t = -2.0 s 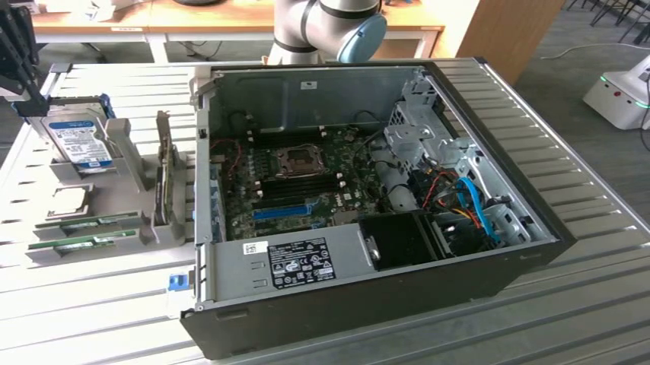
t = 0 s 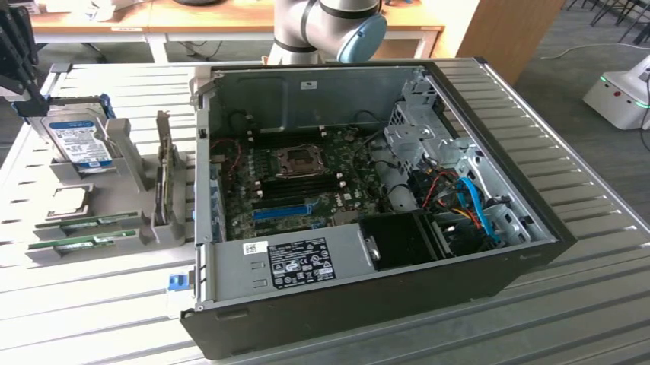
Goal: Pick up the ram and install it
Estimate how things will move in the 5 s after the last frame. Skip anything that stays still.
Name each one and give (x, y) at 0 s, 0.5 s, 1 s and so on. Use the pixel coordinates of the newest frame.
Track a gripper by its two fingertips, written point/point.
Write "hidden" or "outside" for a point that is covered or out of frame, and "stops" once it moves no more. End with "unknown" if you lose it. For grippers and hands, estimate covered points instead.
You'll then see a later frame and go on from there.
black robot gripper: (32, 115)/(36, 109) (32, 116)/(35, 111) (32, 117)/(35, 112) (31, 119)/(34, 113) (31, 120)/(34, 114) (33, 123)/(36, 117) (35, 127)/(38, 121) (38, 130)/(41, 124) (40, 133)/(43, 127) (44, 138)/(47, 132) (47, 143)/(50, 137)

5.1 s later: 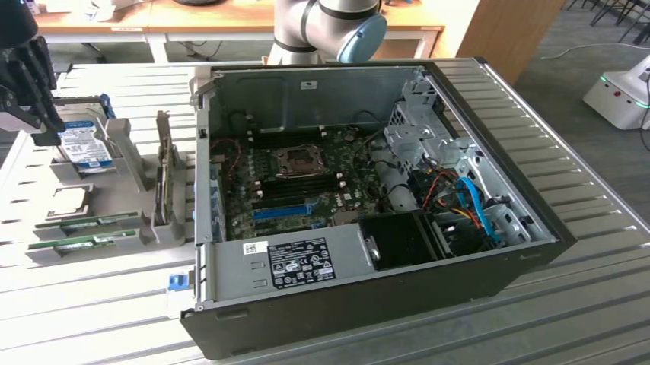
black robot gripper: (48, 144)/(51, 138) (51, 149)/(53, 143) (54, 153)/(56, 147) (57, 158)/(59, 151) (60, 162)/(62, 155) (62, 166)/(64, 159) (64, 169)/(66, 163) (66, 173)/(68, 166) (68, 176)/(70, 169) (70, 179)/(72, 172) (73, 183)/(75, 176)

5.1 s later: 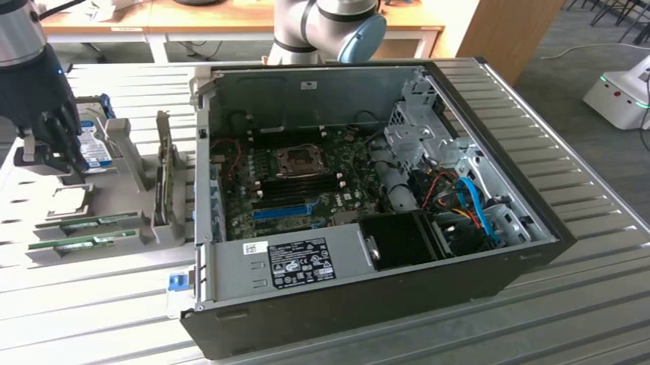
black robot gripper: (73, 184)/(75, 176) (75, 186)/(77, 179) (77, 189)/(79, 182) (79, 193)/(81, 186) (81, 196)/(83, 188) (82, 198)/(84, 191) (84, 200)/(86, 193) (85, 203)/(87, 196) stops

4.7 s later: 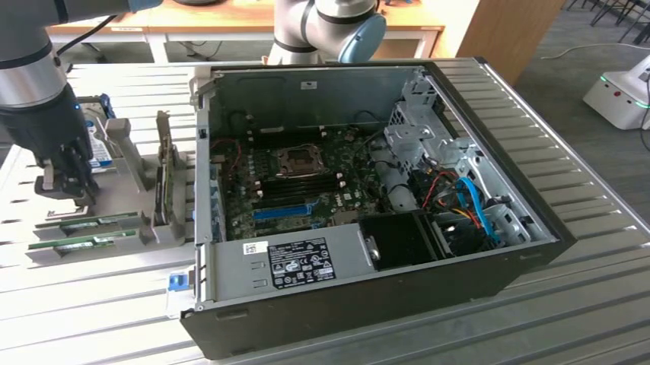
black robot gripper: (85, 205)/(87, 198) (84, 208)/(86, 201) (83, 211)/(85, 204) (82, 214)/(84, 207) (81, 217)/(83, 210) (79, 220)/(81, 213) (78, 223)/(80, 216) (77, 224)/(79, 217) (77, 225)/(79, 218) stops

